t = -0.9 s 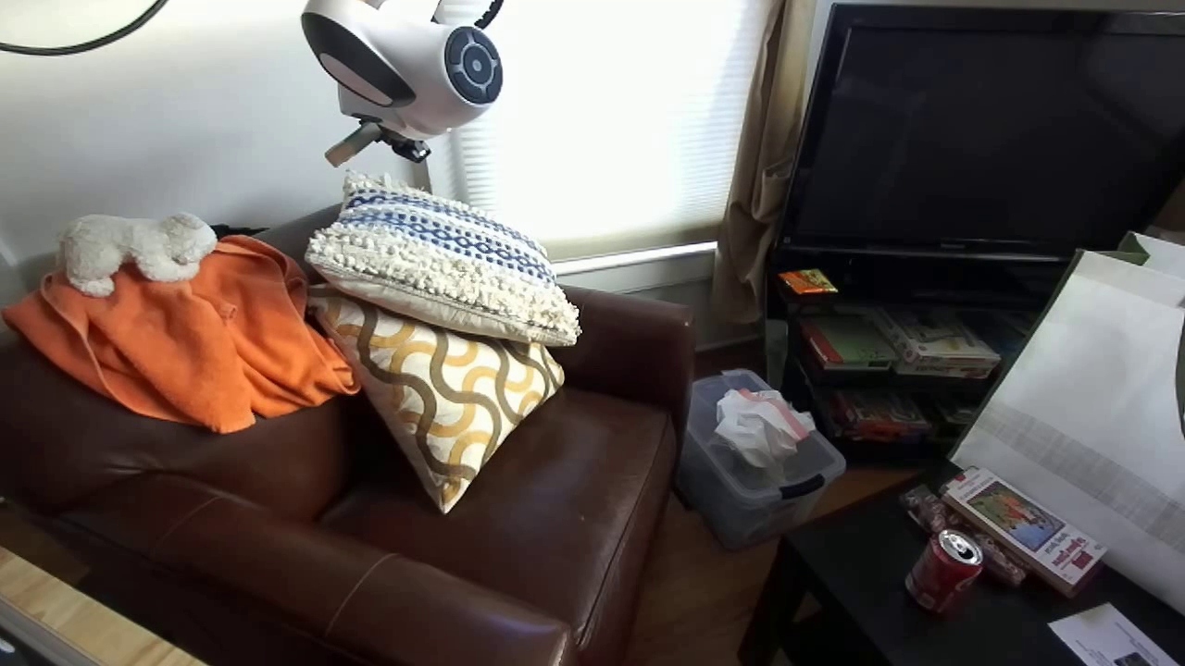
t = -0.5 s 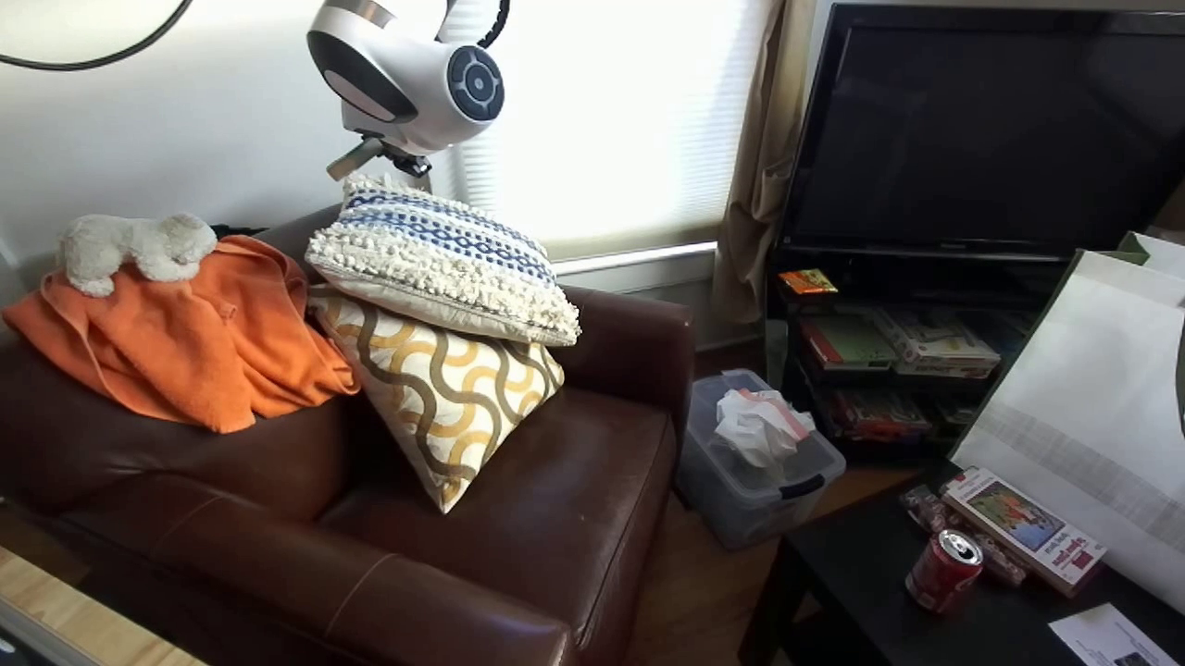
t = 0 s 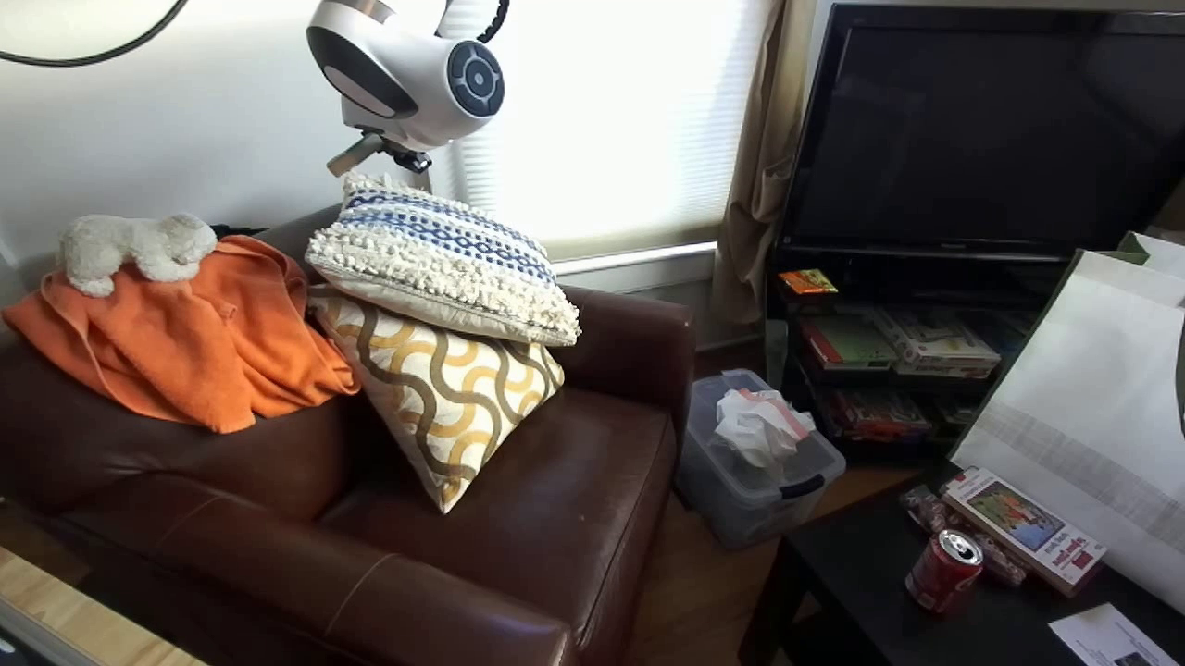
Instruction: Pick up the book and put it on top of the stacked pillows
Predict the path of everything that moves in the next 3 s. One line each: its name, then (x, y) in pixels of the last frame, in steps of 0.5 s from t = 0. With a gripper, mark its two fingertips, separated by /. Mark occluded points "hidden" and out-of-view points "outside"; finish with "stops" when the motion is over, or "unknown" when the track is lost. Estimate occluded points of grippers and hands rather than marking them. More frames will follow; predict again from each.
thin light green book: (361, 148) (349, 170) (350, 170) (347, 175) (330, 196) (335, 213) (340, 223)
gripper: (365, 137)/(377, 151) (349, 161)/(360, 175) (352, 158)/(363, 172) (347, 164)/(358, 178) (324, 194)/(332, 208) (341, 181)/(360, 222) (300, 166)/(319, 216)

